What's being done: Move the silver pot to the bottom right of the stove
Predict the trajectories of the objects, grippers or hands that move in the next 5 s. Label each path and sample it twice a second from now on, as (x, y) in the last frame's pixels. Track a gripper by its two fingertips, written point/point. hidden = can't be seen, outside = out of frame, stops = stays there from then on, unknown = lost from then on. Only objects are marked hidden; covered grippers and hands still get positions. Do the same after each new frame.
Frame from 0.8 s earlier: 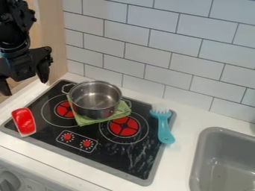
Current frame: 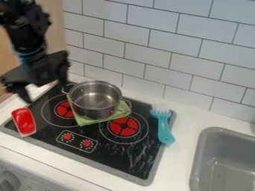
silver pot: (96, 100) (96, 100) (96, 100) (96, 100) (96, 101) (98, 100) (104, 90) (108, 89) (122, 114) (142, 138) (150, 153)
black robot gripper: (29, 102)/(64, 87) (54, 105)/(89, 91) (60, 113)/(93, 100) (64, 115)/(85, 107) (72, 112)/(77, 109) (73, 110)/(78, 107) (77, 97)/(83, 94) (78, 97)/(85, 94) (89, 121)/(96, 118) (105, 145)/(114, 141) (113, 158)/(122, 155)

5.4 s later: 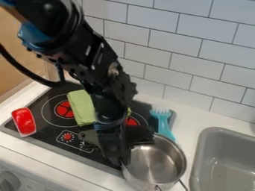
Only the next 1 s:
black robot gripper: (117, 166)/(126, 164) (107, 165)/(133, 161) (100, 154)/(140, 148)

